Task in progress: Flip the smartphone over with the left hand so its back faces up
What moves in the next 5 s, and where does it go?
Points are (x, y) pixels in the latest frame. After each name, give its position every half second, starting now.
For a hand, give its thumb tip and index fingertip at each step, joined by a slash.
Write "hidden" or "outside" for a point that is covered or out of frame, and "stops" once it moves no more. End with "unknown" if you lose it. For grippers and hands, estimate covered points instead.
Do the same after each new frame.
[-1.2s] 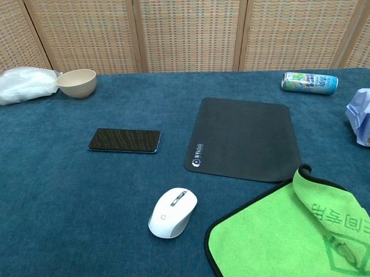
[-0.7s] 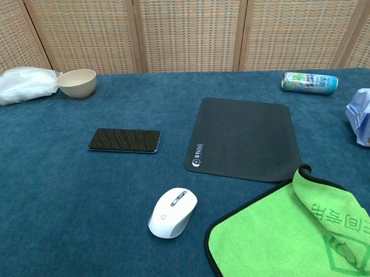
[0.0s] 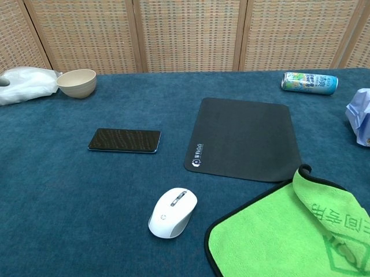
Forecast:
left five-fingered robot hand: (0, 144)/(9, 83) (43, 132)/(68, 85) (110, 142)/(130, 104) (125, 147)/(140, 114) (136, 149)/(147, 119) (144, 153)/(155, 124) (145, 155)/(156, 128) (146, 158)/(156, 131) (145, 158)/(155, 133) (145, 156)/(154, 133) (144, 153)/(153, 130)

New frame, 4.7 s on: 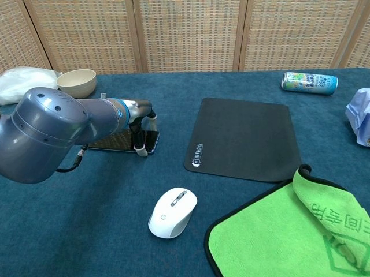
blue smartphone with black screen: (123, 140) (122, 137) (120, 131) (116, 123) (114, 114) (113, 106) (111, 101) (106, 102) (96, 107) (78, 129) (74, 132)
left five-fingered robot hand: (145, 156)/(154, 133) (143, 151)/(152, 128) (139, 141)/(148, 118) (132, 130)/(142, 106) (123, 115)/(132, 89) (115, 104)/(123, 76) (109, 96)/(115, 70) (101, 95)/(104, 69) (84, 96)/(88, 70) (57, 101)/(64, 80) (47, 101)/(55, 80)

